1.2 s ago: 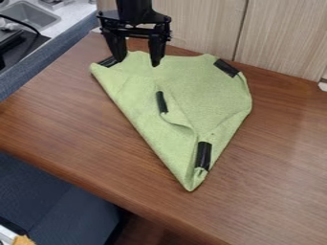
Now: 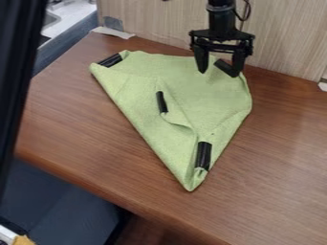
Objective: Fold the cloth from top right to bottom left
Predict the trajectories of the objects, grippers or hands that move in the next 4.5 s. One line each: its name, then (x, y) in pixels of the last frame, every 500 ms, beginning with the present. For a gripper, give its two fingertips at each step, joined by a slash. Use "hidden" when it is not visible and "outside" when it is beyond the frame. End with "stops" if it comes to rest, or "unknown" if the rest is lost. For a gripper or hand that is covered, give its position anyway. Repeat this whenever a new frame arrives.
green cloth with black tape: (179, 103) (180, 103) (181, 103) (179, 104) (178, 107) (171, 111) (162, 116) (156, 118) stops
black robot gripper: (202, 72)/(235, 76) (218, 80)/(247, 86) (225, 84)/(243, 88) (226, 86)/(234, 88) (225, 82)/(232, 84) (196, 72)/(204, 74) (155, 78)/(163, 81) (125, 99)/(133, 102) (117, 112)/(131, 116) (108, 107)/(136, 114)

